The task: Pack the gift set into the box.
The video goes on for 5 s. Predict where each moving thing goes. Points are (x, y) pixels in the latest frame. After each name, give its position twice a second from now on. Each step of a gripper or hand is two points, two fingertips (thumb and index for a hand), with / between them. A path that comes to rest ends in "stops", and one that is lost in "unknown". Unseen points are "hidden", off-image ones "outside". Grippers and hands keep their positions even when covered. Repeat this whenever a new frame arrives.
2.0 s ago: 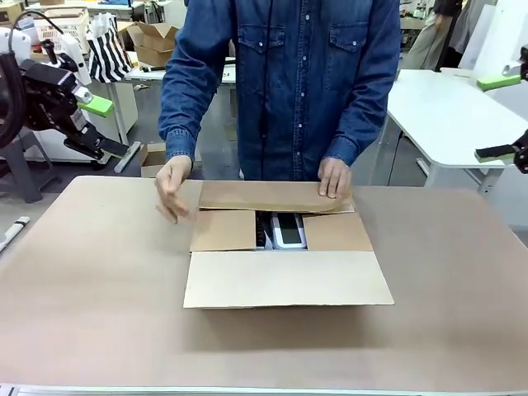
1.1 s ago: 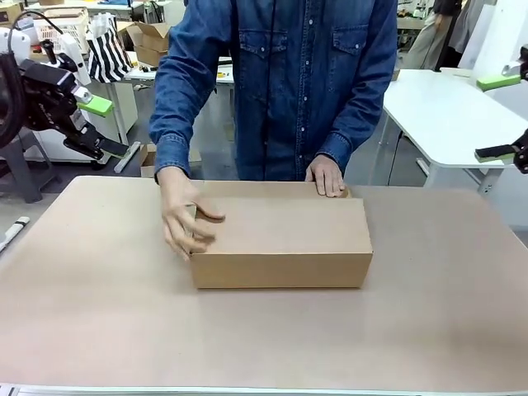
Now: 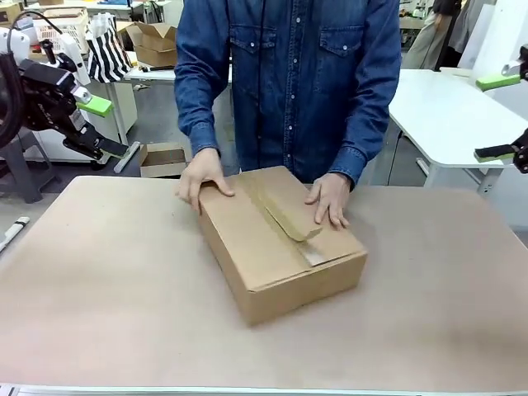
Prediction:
hand on the left: (233, 194)/(198, 210) (248, 179)/(220, 186) (248, 180)/(219, 192) stops
hand on the right: (307, 201)/(318, 222) (322, 211)/(344, 234) (312, 178)/(329, 192) stops
robot's left gripper: (108, 111)/(125, 150) (108, 111)/(125, 150) (108, 111)/(125, 150) (108, 111)/(125, 150) (108, 111)/(125, 150) (109, 111)/(126, 150) (179, 130)/(179, 148) (195, 112)/(195, 126) (214, 125)/(204, 117) (232, 170)/(222, 150) (254, 226)/(248, 209)
robot's right gripper: (475, 155)/(474, 90) (475, 155)/(474, 90) (475, 155)/(474, 90) (475, 155)/(474, 90) (475, 155)/(474, 90) (474, 156)/(473, 91) (390, 152)/(379, 125) (372, 99)/(376, 94) (360, 99)/(369, 110) (329, 149)/(331, 181) (300, 197)/(305, 225)

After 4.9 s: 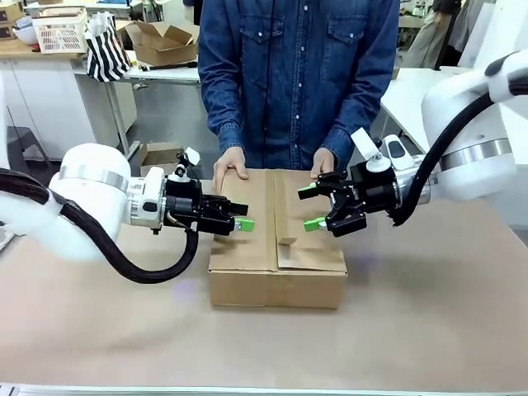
roll of brown tape: (389, 73) (389, 73) (389, 73) (389, 73) (389, 73) (389, 73) (389, 73) hidden (389, 73) (417, 82) (365, 78)
hand on the left: (247, 178)/(219, 192) (248, 178)/(220, 192) (248, 178)/(220, 192) (247, 179)/(219, 192) (257, 176)/(232, 188) (274, 172)/(257, 181) (290, 167)/(281, 174) (331, 174)/(326, 181) (335, 160)/(315, 163) (396, 103)/(391, 116) (375, 71)/(380, 82)
hand on the right: (313, 177)/(329, 193) (314, 177)/(330, 193) (314, 178)/(330, 193) (313, 178)/(329, 193) (318, 176)/(333, 188) (327, 173)/(338, 180) (336, 170)/(344, 172) (405, 87)/(414, 87) (384, 73)/(394, 71) (412, 69)/(427, 70) (375, 55)/(391, 72)
robot's left gripper: (253, 227)/(248, 210) (262, 220)/(257, 200) (266, 220)/(260, 192) (262, 230)/(256, 204) (255, 230)/(250, 205) stops

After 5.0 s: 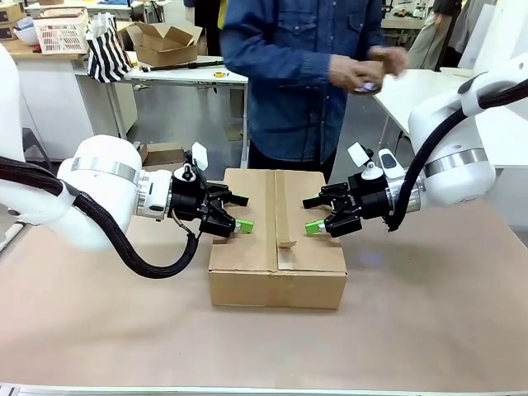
roll of brown tape: (365, 78) (299, 100) (288, 107) (286, 115) (286, 131) (288, 148) (286, 149) (285, 146) (288, 142) (304, 147) (319, 165)
hand on the left: (375, 71)/(380, 82) (296, 88)/(306, 104) (280, 87)/(280, 95) (272, 65)/(276, 68) (277, 158)/(280, 164) (284, 279)/(287, 291) (292, 286)/(288, 305) (300, 265)/(287, 292) (288, 148)/(276, 161) (281, 155)/(276, 160) (280, 157)/(271, 168)
hand on the right: (375, 55)/(391, 72) (301, 85)/(304, 94) (289, 89)/(291, 100) (292, 90)/(296, 109) (289, 112)/(297, 131) (284, 139)/(297, 156) (281, 142)/(296, 157) (278, 139)/(295, 152) (285, 143)/(295, 149) (297, 137)/(314, 146) (312, 158)/(326, 167)

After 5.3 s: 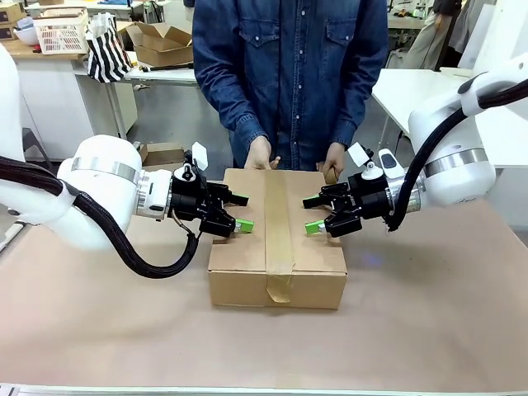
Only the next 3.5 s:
hand on the right: (322, 171)/(333, 179) (317, 173)/(329, 181) (316, 176)/(327, 184) (328, 181)/(339, 186) (333, 181)/(343, 187) (328, 181)/(338, 187) stops
robot's left gripper: (253, 228)/(248, 202) (253, 228)/(248, 202) (253, 228)/(248, 202) (253, 228)/(248, 202) (257, 220)/(254, 194) (208, 183)/(204, 170) (132, 166)/(131, 173) (143, 172)/(141, 178)
robot's right gripper: (304, 207)/(306, 228) (304, 207)/(306, 228) (304, 207)/(306, 228) (304, 207)/(306, 228) (302, 202)/(306, 219) (355, 199)/(363, 199) (442, 170)/(455, 155) (421, 177)/(434, 163)

